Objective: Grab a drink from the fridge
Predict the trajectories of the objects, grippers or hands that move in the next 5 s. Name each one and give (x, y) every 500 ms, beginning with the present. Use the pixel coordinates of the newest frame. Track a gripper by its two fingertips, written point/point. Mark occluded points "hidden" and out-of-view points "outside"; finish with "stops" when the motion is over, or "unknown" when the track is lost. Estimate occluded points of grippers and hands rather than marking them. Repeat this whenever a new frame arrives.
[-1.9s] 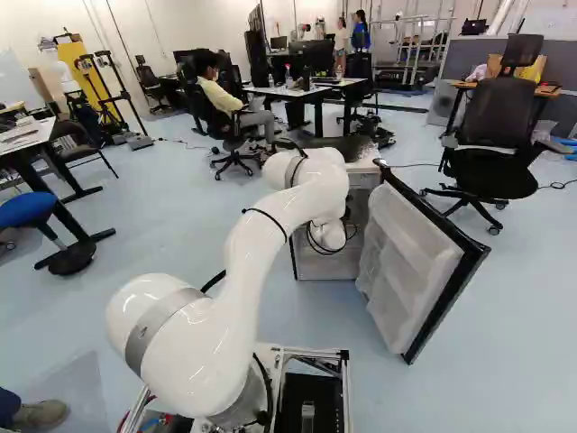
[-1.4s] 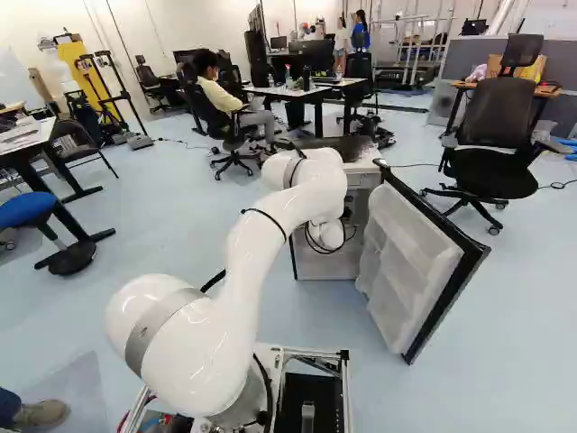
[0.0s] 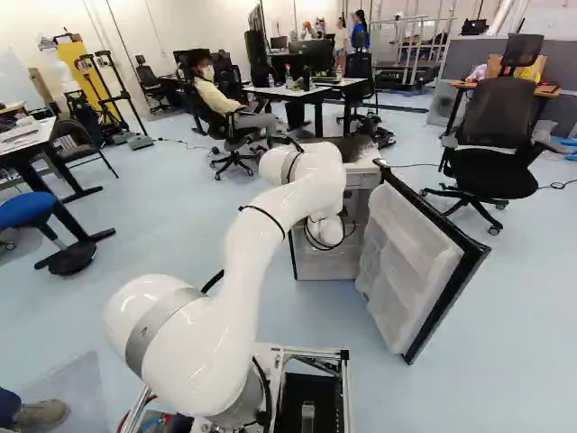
red soda can: hidden hidden hidden hidden hidden hidden (318, 214) (316, 212) (314, 209) (313, 203) (313, 197)
black gripper with orange fingertips: (325, 208)/(338, 208) (324, 209)/(337, 209) (322, 210)/(337, 210) (321, 211)/(336, 211) (319, 211)/(333, 211) (316, 213)/(330, 213) (312, 213)/(327, 214) (309, 210)/(325, 211) (307, 208)/(323, 209) (306, 203)/(322, 203) (306, 196)/(322, 196)

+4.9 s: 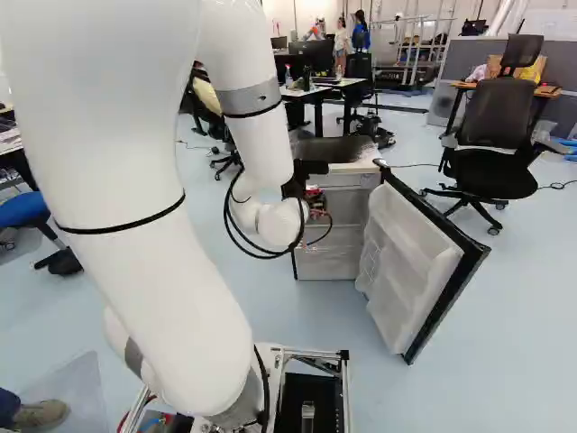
red soda can: (313, 198) (313, 189) (313, 180) (314, 170) (315, 165) (316, 159) (318, 154) (320, 151) stops
black gripper with orange fingertips: (306, 198)/(322, 198) (306, 188)/(322, 189) (306, 178)/(322, 179) (307, 168)/(323, 169) (308, 162)/(324, 163) (309, 156)/(325, 157) (311, 151)/(327, 152) (312, 148)/(330, 149) (309, 147)/(333, 148) (306, 147)/(336, 148) (307, 148)/(343, 149)

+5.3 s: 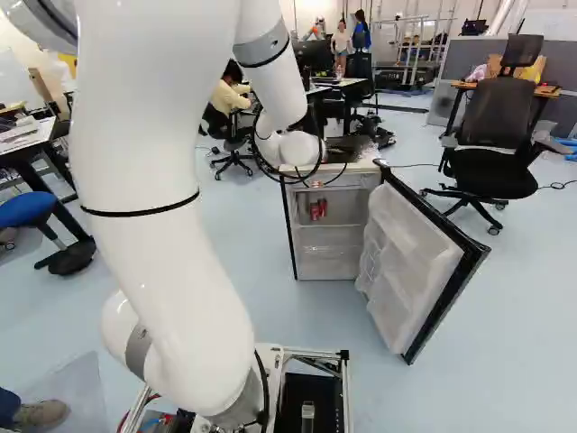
black gripper with orange fingertips: (310, 149)/(347, 151) (327, 149)/(365, 155) (343, 149)/(383, 160) (359, 150)/(399, 164) (376, 152)/(412, 170) (384, 156)/(421, 179) (391, 161)/(428, 188) (401, 164)/(439, 192) (414, 166)/(453, 192) (421, 176)/(458, 206) (427, 187)/(463, 220)

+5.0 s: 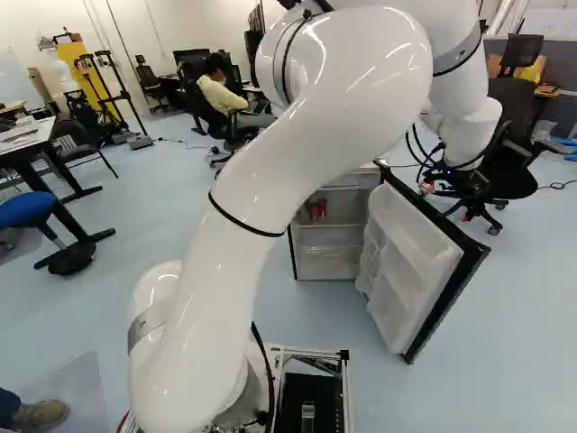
black mini fridge door: (417, 262) (417, 262) (400, 262) (363, 258) (338, 246) (332, 233) (332, 229) stops
black gripper with orange fingertips: (427, 187)/(463, 220) (425, 192)/(461, 227) (414, 200)/(449, 235) (393, 210)/(424, 242) (373, 214)/(403, 245) (362, 220)/(394, 249) (356, 227)/(395, 249) (352, 235)/(398, 248) (343, 231)/(389, 236) (330, 219)/(373, 220) (318, 206)/(358, 204)

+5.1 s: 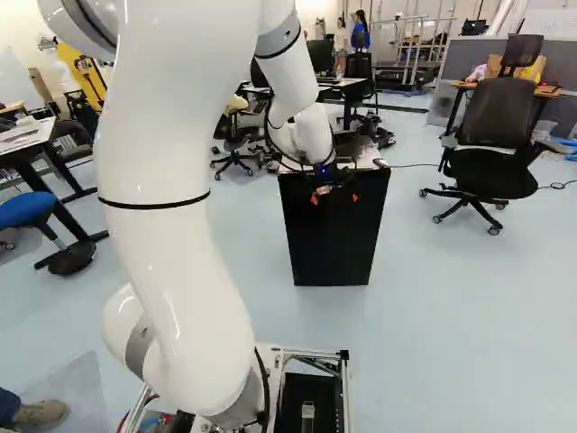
black gripper with orange fingertips: (316, 204)/(355, 200) (312, 197)/(350, 192) (309, 191)/(346, 186) (309, 190)/(346, 185) (309, 189)/(346, 184) (307, 190)/(344, 185) (301, 191)/(339, 185) (296, 182)/(334, 178) (298, 169)/(334, 166) (299, 155)/(334, 154) (303, 151)/(335, 151)

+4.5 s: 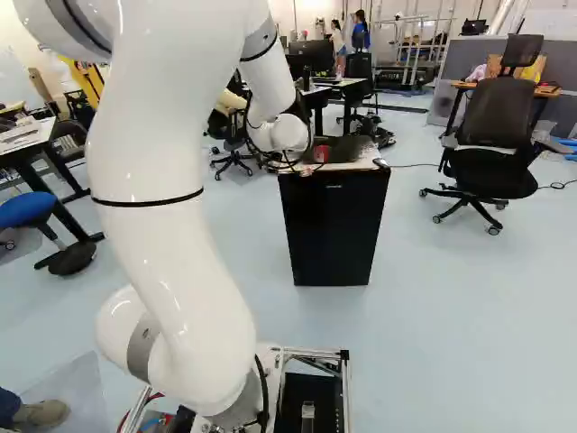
red soda can: (321, 150) (321, 150) (321, 150) (321, 150) (321, 147) (322, 143) (320, 144) (313, 146) (305, 151) stops
black gripper with orange fingertips: (299, 155)/(334, 154) (303, 151)/(335, 151) (307, 148)/(336, 148) (311, 148)/(332, 148) (314, 145)/(329, 145) (315, 141)/(330, 141) (313, 142)/(328, 142) (306, 144)/(321, 144) (297, 149)/(313, 149) stops

